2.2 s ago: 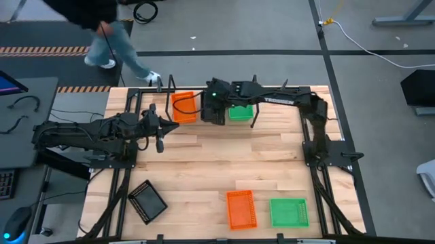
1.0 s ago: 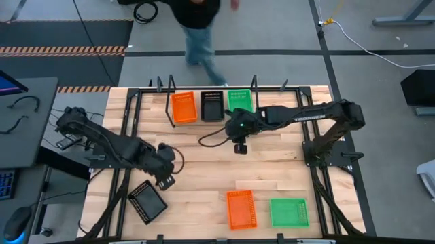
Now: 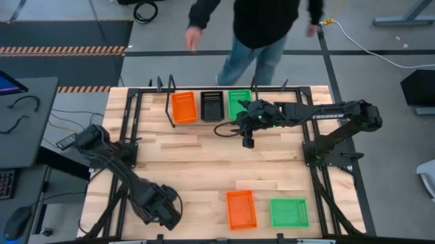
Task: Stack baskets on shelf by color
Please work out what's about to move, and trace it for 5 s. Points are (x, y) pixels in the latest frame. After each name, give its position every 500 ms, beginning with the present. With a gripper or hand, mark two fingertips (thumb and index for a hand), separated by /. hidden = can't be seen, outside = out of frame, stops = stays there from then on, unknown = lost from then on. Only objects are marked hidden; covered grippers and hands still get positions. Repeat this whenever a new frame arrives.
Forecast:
green plastic basket: (289, 213) (289, 213) (289, 213) (289, 213) (289, 213) (289, 213) (288, 211) (282, 201) (274, 186) (254, 164) (240, 159)
hand on the left: (197, 46)/(193, 52) (238, 36)/(234, 42) (247, 46)/(242, 50) (222, 61)/(218, 65) (225, 66)/(221, 70) (246, 45)/(243, 49) (265, 15)/(262, 18) (263, 5)/(261, 8) (251, 11)/(249, 14) outside outside
hand on the right: (307, 33)/(310, 37) (306, 46)/(309, 49) (308, 54)/(311, 58) (293, 56)/(296, 60) (287, 54)/(291, 58) (308, 62)/(311, 67) (298, 63)/(302, 67) outside outside outside outside
robot's left gripper: (159, 215)/(164, 220) (159, 215)/(164, 220) (166, 208)/(170, 214) (193, 182)/(195, 188) (217, 177)/(218, 184) (222, 179)/(222, 186) (220, 184)/(220, 191) (220, 185)/(220, 192) (220, 186)/(220, 193) (219, 187)/(219, 194) (215, 184)/(215, 190)
robot's right gripper: (230, 131)/(231, 125) (230, 137)/(230, 131) (230, 137)/(230, 131) (245, 165)/(244, 159) (271, 186)/(271, 180) (282, 200)/(285, 194) (284, 198)/(285, 192) (276, 193)/(277, 189) (267, 175)/(267, 174) (244, 155)/(244, 155) (229, 155)/(227, 151)

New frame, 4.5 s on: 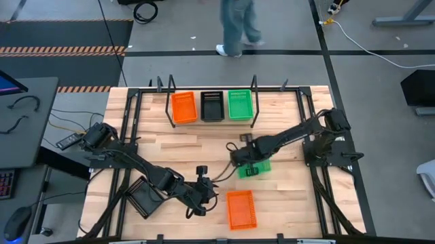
green plastic basket: (254, 164) (240, 159) (237, 157) (236, 156) (235, 153) (236, 149) (237, 126) (239, 96) (241, 96) (241, 97) (241, 100)
robot's left gripper: (219, 187)/(219, 194) (215, 184)/(215, 190) (213, 184)/(212, 191) (210, 187)/(210, 194) (214, 204)/(213, 208) (214, 205)/(213, 208) (219, 198)/(219, 200) (232, 177)/(232, 179) (237, 157)/(237, 158) (235, 152)/(235, 153) (235, 151)/(235, 152)
robot's right gripper: (244, 155)/(244, 155) (229, 155)/(227, 151) (225, 159)/(227, 149) (225, 169)/(229, 161) (225, 170)/(228, 163) (229, 167)/(229, 166) (230, 146)/(230, 146) (235, 114)/(235, 114) (237, 110)/(237, 110) (238, 112)/(238, 112) (238, 114)/(238, 112)

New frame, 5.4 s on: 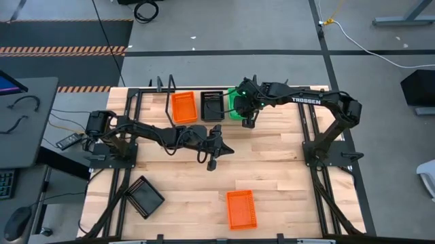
orange plastic basket: (241, 209) (241, 209) (241, 209) (241, 209) (241, 209) (240, 196) (236, 173) (233, 163) stops
robot's left gripper: (234, 151)/(234, 152) (234, 151)/(234, 152) (231, 153)/(231, 154) (223, 154)/(222, 155) (218, 175)/(217, 179) (216, 183)/(215, 186) (216, 182)/(215, 186) (222, 172)/(223, 177) (233, 169)/(234, 176) (241, 173)/(242, 183) (240, 172)/(243, 182)
robot's right gripper: (238, 115)/(238, 112) (235, 120)/(235, 116) (245, 137)/(245, 134) (245, 169)/(245, 165) (245, 194)/(245, 186) (241, 188)/(241, 181) (230, 146)/(231, 141) (240, 147)/(241, 141) (259, 154)/(260, 148) (265, 143)/(268, 138) (264, 130)/(268, 125)

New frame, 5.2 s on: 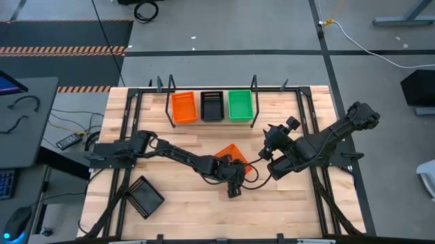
orange plastic basket: (233, 163) (228, 159) (223, 147) (214, 127) (198, 114) (182, 102) (182, 105) (182, 106) (182, 106) stops
robot's left gripper: (238, 172)/(240, 182) (237, 174)/(237, 174) (226, 168)/(226, 168) (218, 139)/(218, 139) (188, 119)/(189, 119) (186, 117)/(186, 117) (186, 118)/(186, 121) (188, 114)/(189, 118) (189, 118)/(190, 123) (184, 119)/(186, 123) (189, 114)/(190, 119)

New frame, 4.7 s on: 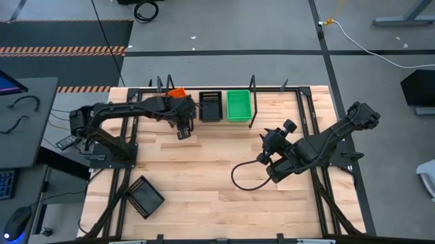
robot's left gripper: (187, 119)/(189, 124) (183, 113)/(185, 118) (185, 119)/(185, 122) (185, 118)/(185, 119) (186, 118)/(186, 121) (185, 119)/(185, 121) (188, 115)/(189, 119) (178, 141)/(179, 145) (163, 187)/(166, 191) (155, 207)/(158, 211) (157, 206)/(161, 209)
robot's right gripper: (260, 134)/(264, 129) (260, 134)/(264, 129) (260, 134)/(264, 129) (260, 134)/(264, 129) (260, 134)/(264, 129) (260, 134)/(264, 129) (260, 134)/(264, 129) (260, 134)/(264, 129) (260, 123)/(264, 118) (256, 121)/(260, 116) (255, 124)/(259, 118)

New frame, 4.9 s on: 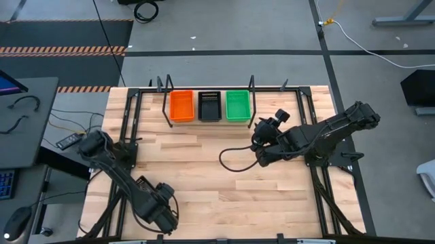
black plastic basket: (145, 197) (145, 197) (161, 173) (181, 143) (199, 114) (209, 101) (211, 100) (210, 101) (209, 101) stops
robot's left gripper: (157, 206)/(161, 209) (157, 202)/(163, 208) (169, 195)/(170, 195) (187, 168)/(187, 168) (206, 132)/(206, 132) (213, 118)/(213, 118) (218, 112)/(218, 112) (218, 114)/(218, 114) (217, 115)/(217, 115) (218, 113)/(218, 117) (218, 111)/(219, 116)
robot's right gripper: (255, 123)/(259, 118) (253, 129)/(256, 124) (252, 133)/(255, 127) (253, 130)/(256, 125) (265, 133)/(269, 128) (275, 132)/(279, 128) (275, 128)/(280, 124) stops

